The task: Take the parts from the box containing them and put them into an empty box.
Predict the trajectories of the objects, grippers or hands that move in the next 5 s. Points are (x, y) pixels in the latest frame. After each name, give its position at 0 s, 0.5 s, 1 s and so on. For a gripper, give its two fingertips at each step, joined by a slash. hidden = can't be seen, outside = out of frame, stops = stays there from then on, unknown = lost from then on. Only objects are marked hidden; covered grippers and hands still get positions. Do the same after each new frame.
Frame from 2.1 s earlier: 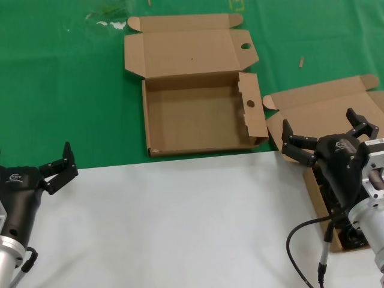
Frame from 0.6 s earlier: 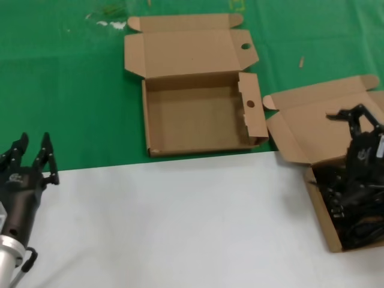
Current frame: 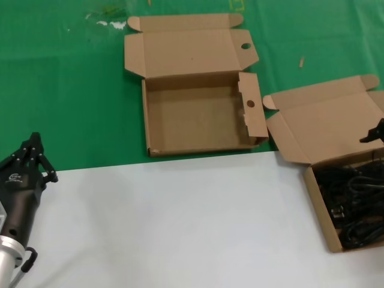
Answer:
bundled black power cord: (367, 185) (367, 185) (367, 184) (365, 174) (350, 144) (292, 124) (235, 105) (199, 96) (196, 103) stops
robot's right gripper: (378, 207)/(365, 146) (376, 205)/(365, 154) (375, 206)/(367, 169) (373, 191)/(371, 177) (343, 137)/(342, 129) (242, 79)/(242, 71) (196, 93)/(196, 85) (187, 98)/(187, 88) (192, 85)/(194, 60) (207, 85)/(218, 36) (194, 92)/(217, 35)

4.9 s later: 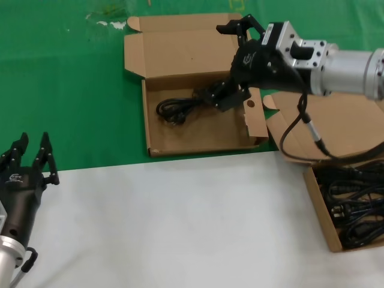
robot's left gripper: (28, 134)/(40, 134) (17, 136)/(50, 136) (3, 141)/(60, 140) outside/(64, 142) stops
robot's right gripper: (196, 91)/(216, 35) (193, 94)/(227, 40) (206, 96)/(252, 54) (236, 104)/(291, 76) (277, 121)/(337, 108) (283, 124)/(343, 113) stops

